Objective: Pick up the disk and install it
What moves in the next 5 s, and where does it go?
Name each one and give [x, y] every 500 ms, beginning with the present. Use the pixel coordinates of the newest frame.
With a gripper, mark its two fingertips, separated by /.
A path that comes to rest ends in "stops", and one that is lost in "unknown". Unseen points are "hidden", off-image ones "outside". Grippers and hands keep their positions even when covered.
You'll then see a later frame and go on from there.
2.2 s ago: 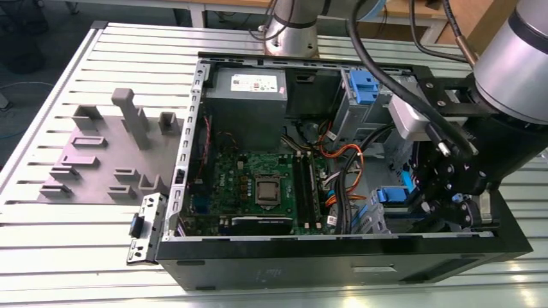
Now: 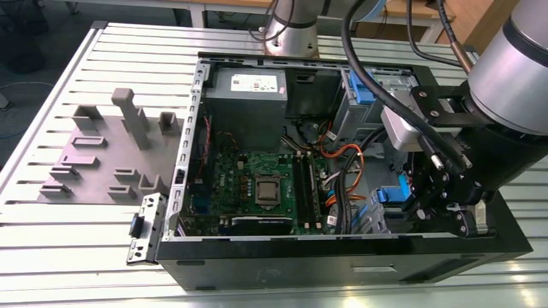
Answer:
gripper: [410, 212]/[412, 217] [410, 212]/[412, 217] [410, 212]/[412, 217] [410, 211]/[412, 217] [409, 209]/[413, 219] [409, 209]/[413, 220] [408, 206]/[415, 222] [408, 204]/[415, 221] [407, 201]/[413, 217] [407, 199]/[413, 214] [407, 195]/[413, 211]

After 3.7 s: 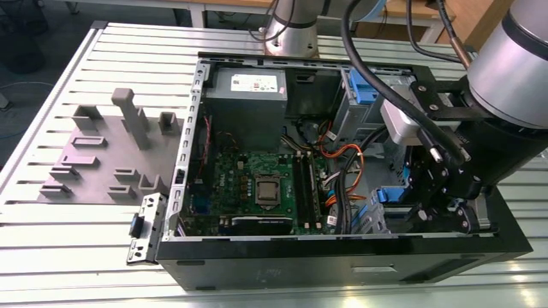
gripper: [408, 203]/[414, 219] [407, 200]/[413, 215] [407, 197]/[413, 213] [407, 194]/[413, 210] [406, 191]/[412, 207] [406, 189]/[412, 204] [406, 187]/[412, 203] [407, 184]/[413, 199] [408, 181]/[414, 196] [410, 176]/[416, 192] [410, 175]/[417, 190]

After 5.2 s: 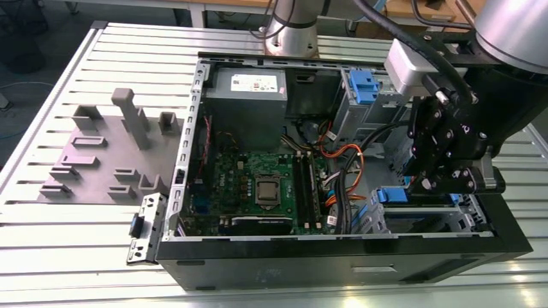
gripper: [411, 175]/[417, 190] [411, 175]/[417, 190] [412, 173]/[418, 189] [417, 173]/[424, 188] [423, 173]/[429, 188] [425, 172]/[432, 187] [428, 177]/[430, 182] [426, 175]/[431, 185] [424, 169]/[434, 191] stops

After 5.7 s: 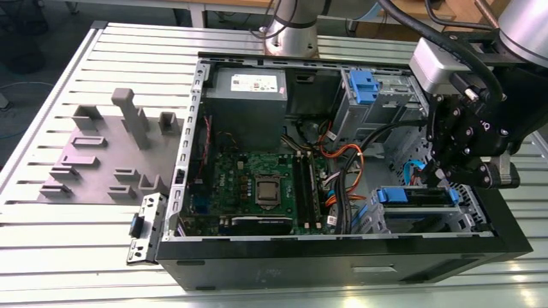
gripper: [428, 178]/[430, 181] [429, 179]/[429, 180] [427, 176]/[431, 183] [424, 167]/[435, 191] [423, 162]/[439, 196] [424, 166]/[436, 193] [426, 172]/[433, 187] [430, 179]/[430, 179] stops

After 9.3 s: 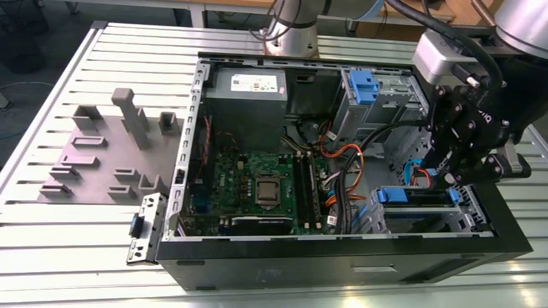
gripper: [431, 170]/[438, 185] [426, 167]/[436, 186] [425, 167]/[434, 185] [425, 169]/[433, 185] [425, 175]/[429, 183] [426, 177]/[428, 181] [423, 178]/[425, 182] stops

